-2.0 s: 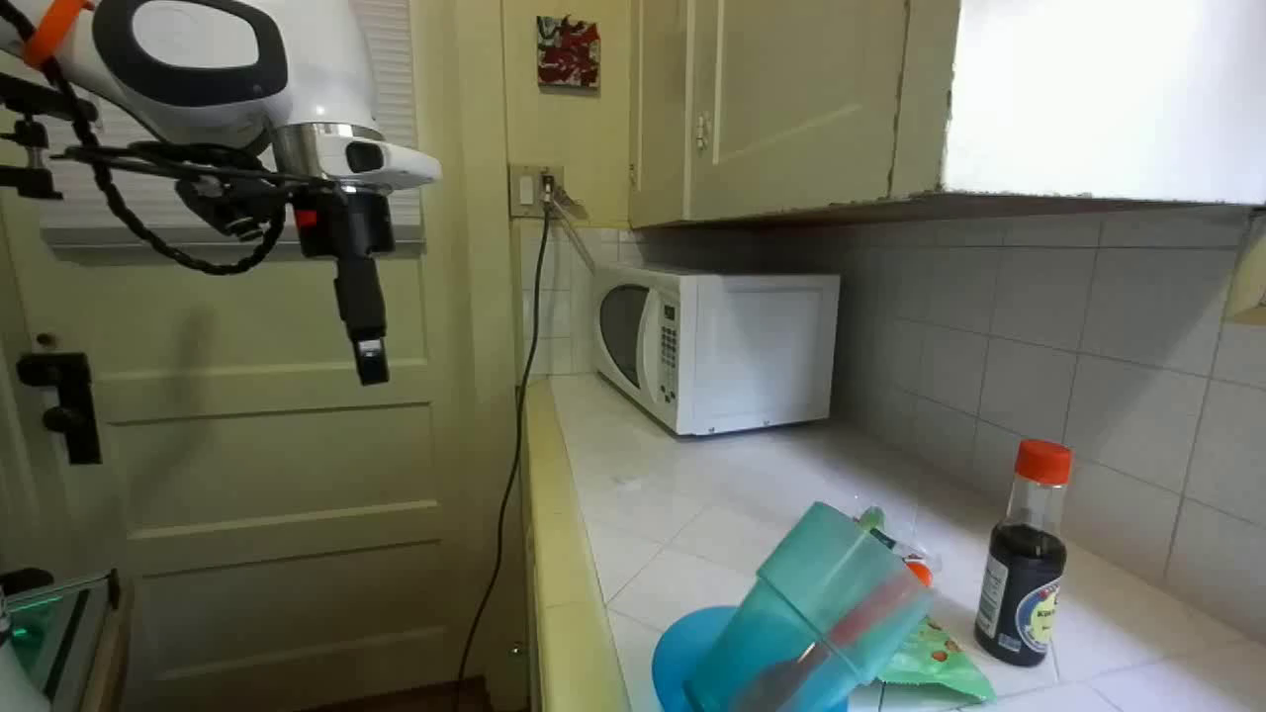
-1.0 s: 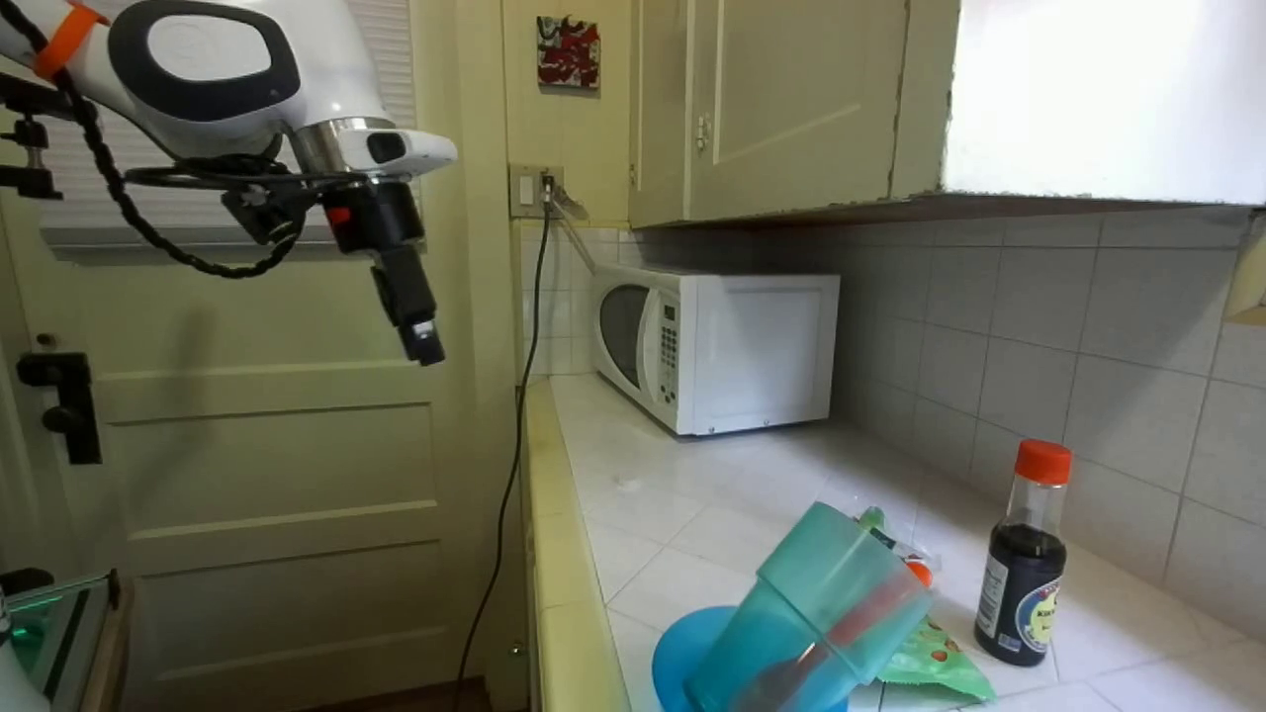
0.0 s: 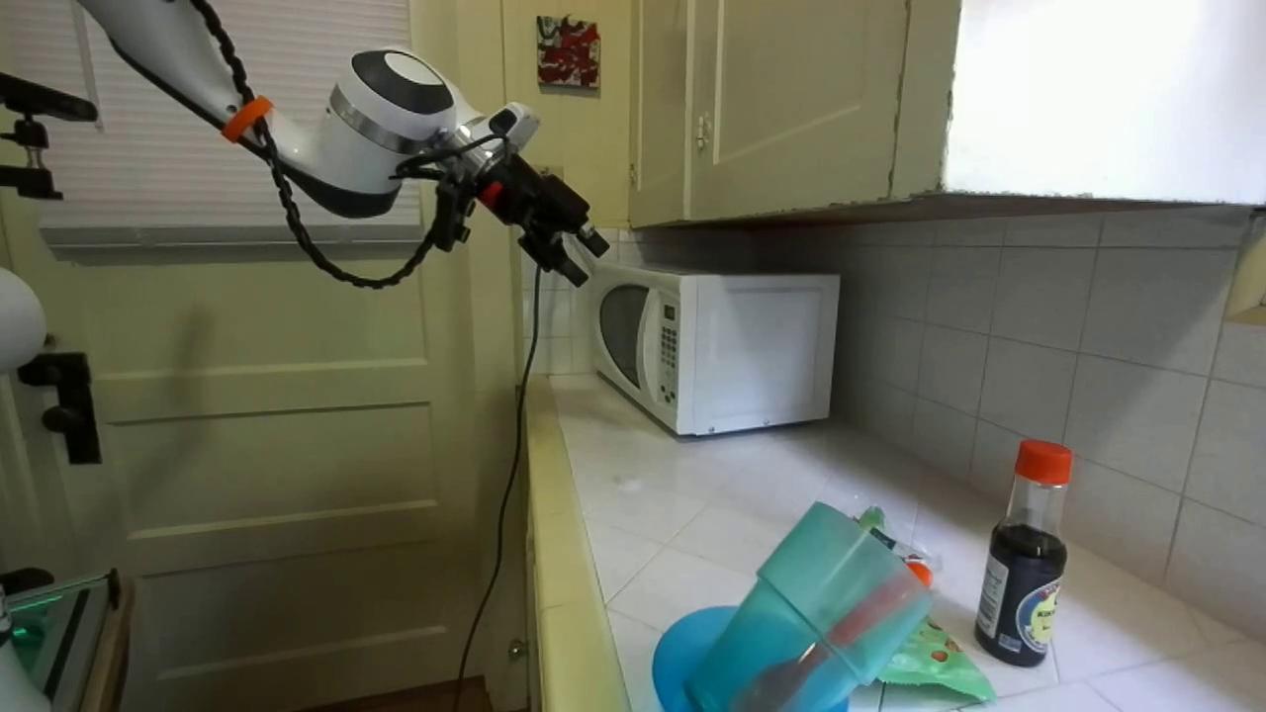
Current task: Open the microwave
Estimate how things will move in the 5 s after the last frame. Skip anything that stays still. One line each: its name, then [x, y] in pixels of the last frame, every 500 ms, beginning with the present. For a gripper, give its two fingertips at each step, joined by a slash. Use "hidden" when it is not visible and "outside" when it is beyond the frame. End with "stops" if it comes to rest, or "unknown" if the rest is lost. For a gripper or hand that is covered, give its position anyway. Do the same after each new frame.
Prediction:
gripper: [606, 254]/[585, 283] [603, 248]/[590, 279] [611, 249]/[607, 271] [633, 320]/[621, 330] [636, 324]/[628, 338] [624, 324]/[621, 343] [620, 315]/[627, 343] [619, 308]/[629, 337] [613, 312]/[629, 340] [624, 311]/[641, 338] [627, 316]/[645, 341]

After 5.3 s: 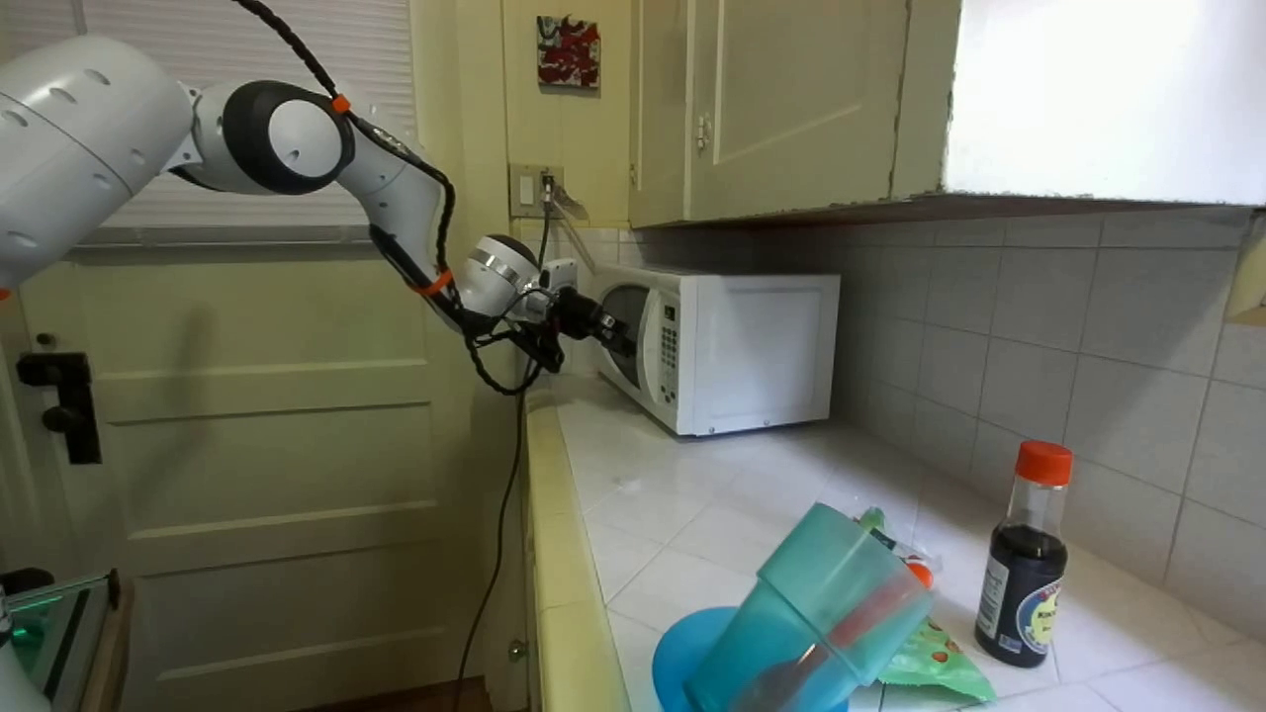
gripper: [628, 329]/[647, 352] [631, 347]/[645, 365] [606, 392]/[618, 406] [592, 368]/[611, 384] [608, 332]/[631, 348] [606, 321]/[625, 338] [603, 327]/[620, 343] [619, 319]/[637, 335] [626, 328]/[642, 343] [621, 346]/[639, 360] [622, 343]/[642, 355]

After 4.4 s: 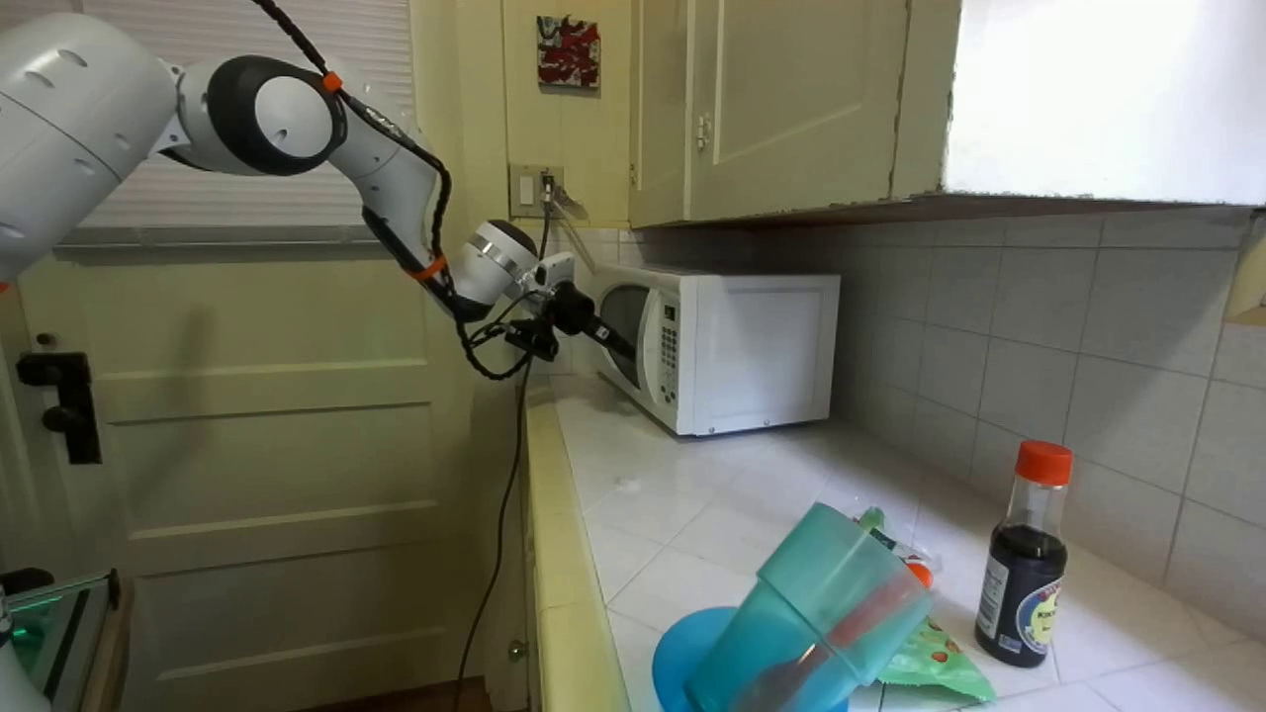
gripper: [623, 342]/[640, 355] [621, 346]/[640, 358] [627, 334]/[649, 347] [633, 340]/[648, 347] [642, 345]/[648, 348] [641, 344]/[647, 348] [639, 343]/[645, 348] [618, 353]/[623, 358] [553, 389]/[557, 393] [542, 380]/[561, 398] [545, 358]/[576, 380]

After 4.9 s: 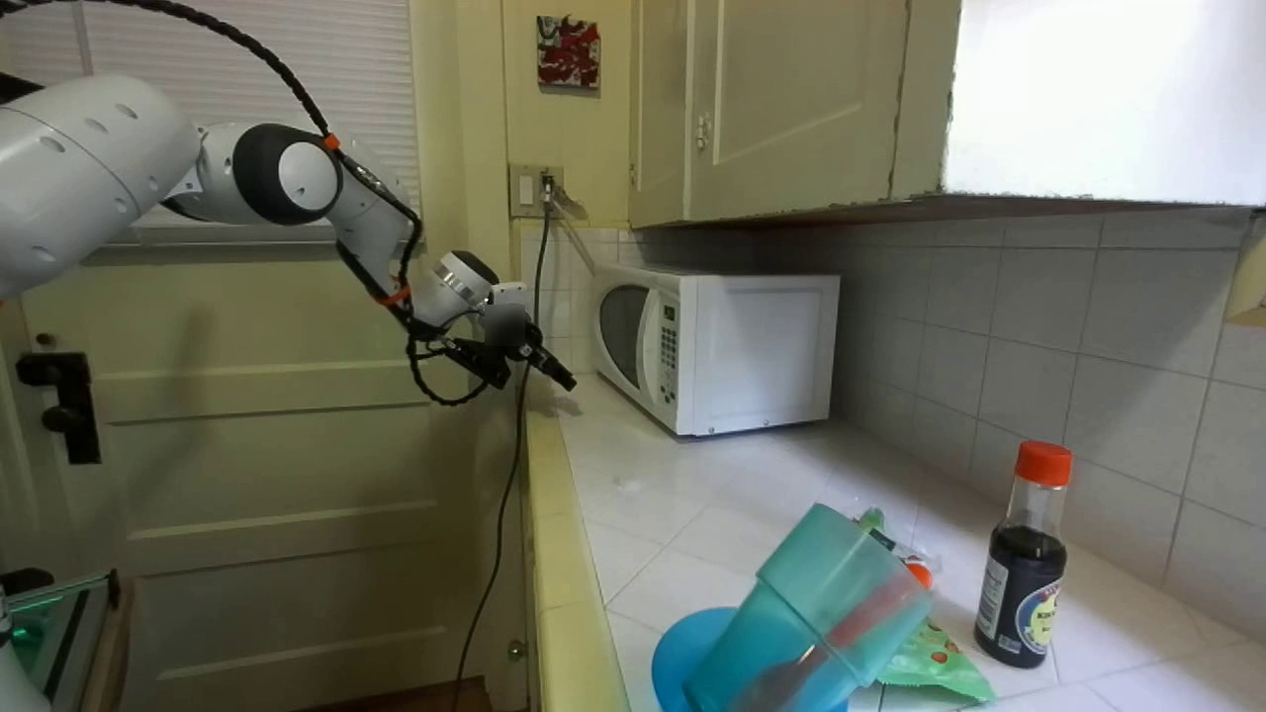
gripper: [542, 360]/[573, 383] [546, 353]/[579, 375] [558, 338]/[595, 354] [605, 318]/[630, 329] [610, 320]/[633, 324] [608, 347]/[635, 345] stops

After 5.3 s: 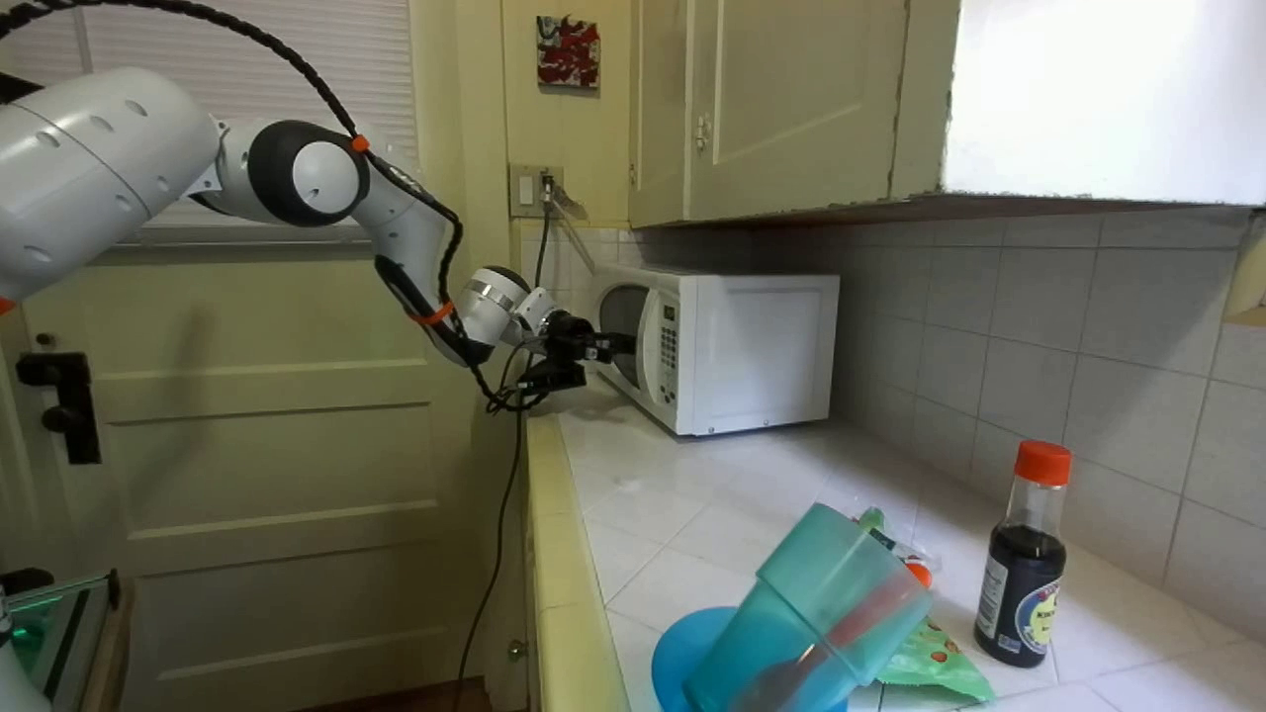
white microwave door: [625, 336] [625, 336] [621, 337] [612, 341] [580, 344] [572, 344] [578, 344] [581, 344] [595, 343] [609, 342] [609, 342]
gripper: [614, 353]/[648, 348] [616, 362]/[649, 353] [622, 376]/[651, 358] [612, 379]/[645, 360] [514, 382]/[562, 366] [507, 383]/[555, 370] [518, 373]/[563, 368] [525, 366]/[569, 365] [535, 350]/[569, 349] [541, 355]/[567, 357] [551, 392]/[574, 389]

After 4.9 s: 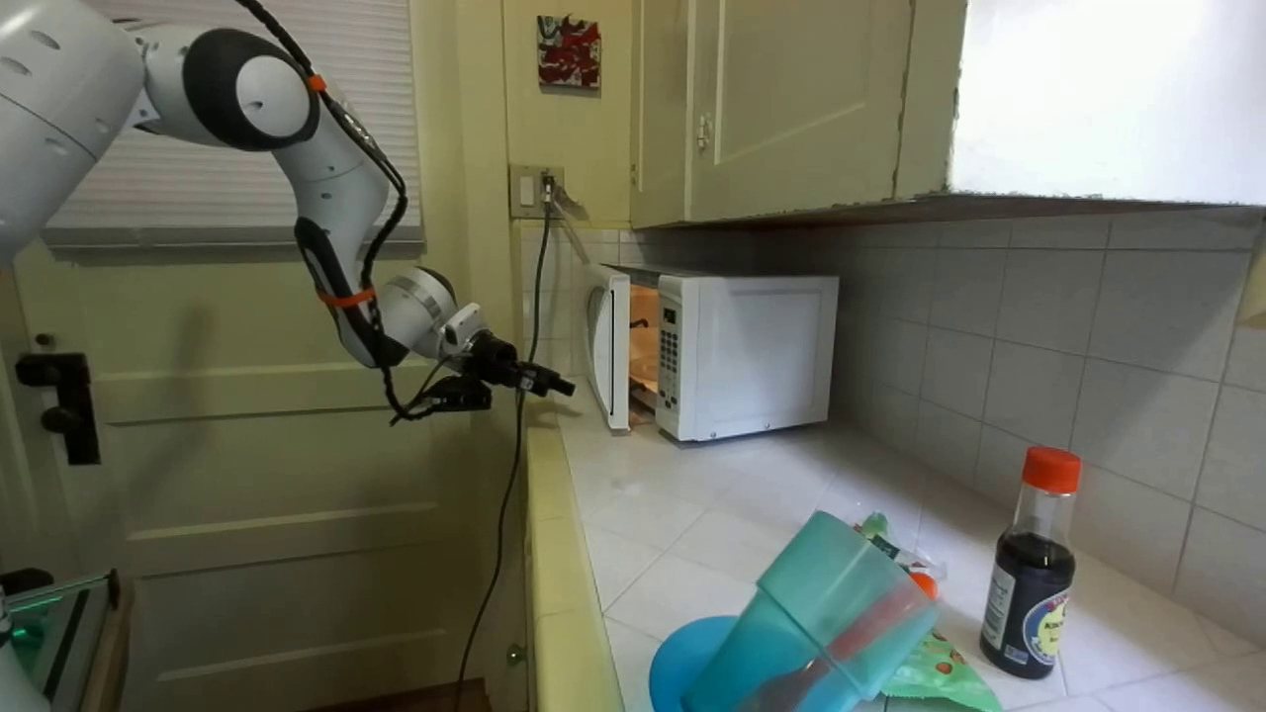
gripper: [550, 387]/[573, 387] [533, 385]/[564, 375] [518, 363]/[559, 356] [549, 333]/[568, 320] [556, 343]/[560, 319] [566, 345]/[556, 335] [583, 311]/[555, 312] [568, 332]/[531, 327] [537, 372]/[491, 364] [583, 335]/[537, 327] [554, 377]/[506, 360]

